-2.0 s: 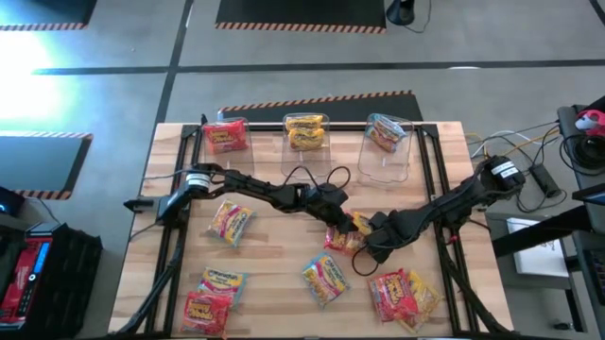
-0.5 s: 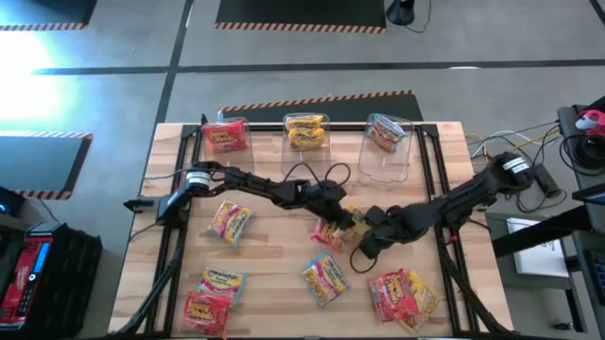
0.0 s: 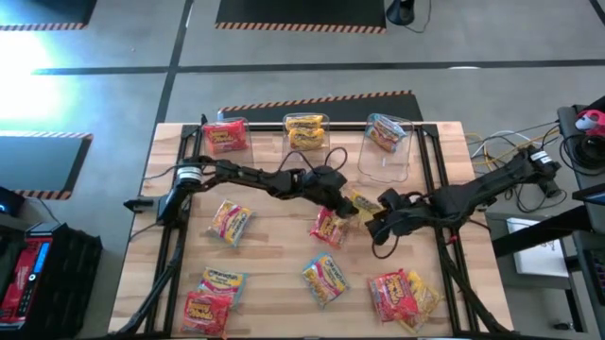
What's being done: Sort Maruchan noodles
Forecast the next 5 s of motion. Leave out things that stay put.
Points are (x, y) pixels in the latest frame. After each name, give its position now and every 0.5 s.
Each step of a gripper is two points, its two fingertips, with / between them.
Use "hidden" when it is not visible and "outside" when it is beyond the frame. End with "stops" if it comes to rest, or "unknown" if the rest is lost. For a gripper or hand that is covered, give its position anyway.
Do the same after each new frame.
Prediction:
yellow Maruchan noodle packet: (364, 211) (352, 176) (339, 149) (326, 127) (316, 107) (316, 91) (321, 82) (322, 82) (322, 79) (324, 81) (328, 87)
robot's left gripper: (354, 208)/(357, 210) (343, 173)/(346, 176) (329, 144)/(331, 147) (317, 122)/(320, 127) (302, 106)/(305, 111) (301, 82)/(304, 87) (312, 83)/(314, 86) (312, 84)/(314, 87) (312, 81)/(314, 85) (312, 81)/(314, 84) (318, 87)/(320, 91)
robot's right gripper: (366, 224)/(373, 217) (361, 215)/(367, 208) (357, 189)/(364, 184) (332, 170)/(339, 165) (313, 155)/(314, 149) (330, 122)/(328, 116) (333, 115)/(331, 107) (332, 109)/(331, 102) (334, 108)/(330, 100) (335, 110)/(331, 97) (336, 105)/(332, 92)

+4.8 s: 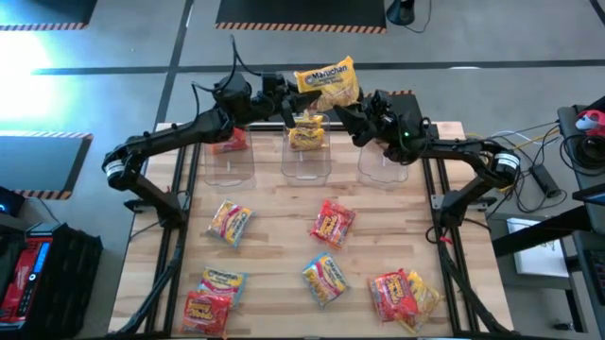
yellow Maruchan noodle packet: (328, 86) (329, 89) (329, 91) (326, 94) (321, 101) (319, 108) (316, 115) (315, 119) (315, 119) (315, 121) (316, 124)
robot's left gripper: (318, 87)/(320, 90) (319, 91)/(321, 95) (320, 94)/(321, 98) (318, 99)/(318, 103) (309, 103)/(309, 109) (288, 92)/(291, 103) (287, 100)/(291, 112) (298, 108)/(299, 119) (308, 111)/(309, 122) (314, 120)/(314, 128) (315, 123)/(315, 128)
robot's right gripper: (336, 106)/(332, 92) (336, 101)/(334, 91) (336, 100)/(334, 92) (336, 100)/(334, 94) (336, 98)/(334, 92) (327, 109)/(325, 104) (323, 116)/(323, 111) (323, 123)/(322, 118) (323, 119)/(322, 113) (321, 123)/(320, 117) (321, 129)/(320, 122)

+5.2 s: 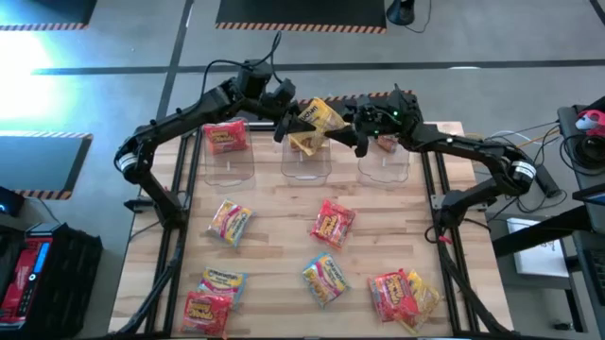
yellow Maruchan noodle packet: (317, 126) (310, 134) (309, 139) (308, 140) stops
robot's left gripper: (315, 124)/(315, 128) (307, 132)/(307, 137) (305, 138)/(306, 144) (304, 142)/(305, 147) (305, 143)/(305, 148) (305, 144)/(306, 150) (304, 142)/(306, 150) (307, 131)/(309, 139) (310, 125)/(312, 134) (314, 147)/(315, 157) (306, 186)/(309, 196)
robot's right gripper: (326, 132)/(324, 123) (348, 139)/(349, 131) (359, 141)/(364, 134) stops

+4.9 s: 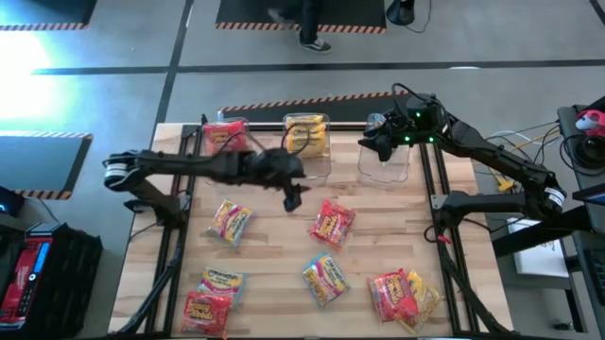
robot's left gripper: (306, 178)/(309, 188) (307, 221)/(312, 228) (311, 250)/(316, 256) (311, 262)/(316, 268) (312, 275)/(316, 281) (330, 294)/(336, 297) (322, 290)/(329, 291) (311, 288)/(319, 289) (314, 292)/(321, 294) (315, 284)/(323, 286) (313, 286)/(321, 288)
robot's right gripper: (359, 141)/(363, 134) (359, 141)/(363, 134) (359, 141)/(363, 134) (358, 139)/(363, 134) (361, 184)/(364, 181) (360, 233)/(363, 224) (350, 262)/(352, 253) (344, 267)/(347, 260) stops

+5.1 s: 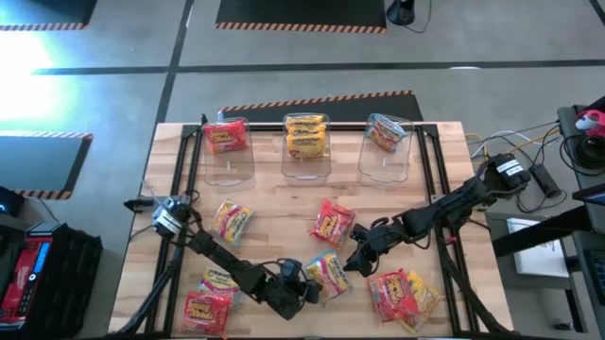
blue, yellow and pink noodle packet: (327, 276) (328, 275) (327, 276) (320, 280) (315, 280) (314, 278) (315, 275) (316, 272) (318, 269) (320, 266) (322, 263)
robot's left gripper: (313, 287)/(321, 288) (323, 285)/(330, 290) (322, 283)/(329, 287) (310, 290)/(318, 294) (311, 288)/(318, 293) (314, 282)/(320, 285) (314, 279)/(321, 281) (315, 277)/(321, 279) (318, 275)/(324, 277) (325, 270)/(329, 272) (330, 268)/(333, 270)
robot's right gripper: (343, 270)/(347, 263) (343, 269)/(347, 262) (343, 269)/(347, 262) (346, 268)/(350, 261) (337, 268)/(339, 261) (331, 267)/(334, 258) (319, 281)/(322, 271) (323, 278)/(325, 265) (324, 280)/(327, 268) (329, 276)/(332, 264) (331, 268)/(334, 256)

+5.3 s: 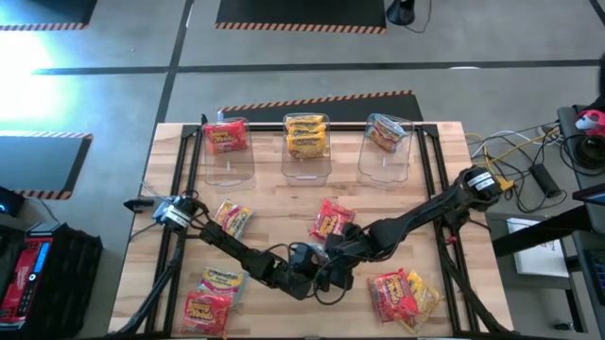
blue, yellow and pink noodle packet: (323, 262) (324, 262) (329, 252) (339, 226) (356, 198) (372, 170) (386, 148) (387, 148) (389, 148) (389, 165) (389, 168)
robot's left gripper: (331, 267)/(334, 269) (332, 267)/(335, 269) (329, 274)/(332, 275) (322, 274)/(325, 275) (304, 239)/(308, 240) (294, 220)/(298, 221) (294, 207)/(297, 208) (300, 195)/(303, 196) (300, 196)/(303, 197) stops
robot's right gripper: (332, 267)/(335, 254) (333, 266)/(335, 257) (340, 260)/(341, 254) (344, 230)/(345, 224) (370, 172)/(372, 167) (388, 147)/(391, 142) (384, 146)/(386, 142) (387, 142)/(390, 138) (389, 131)/(395, 124) (387, 121)/(393, 115) (375, 134)/(381, 129)

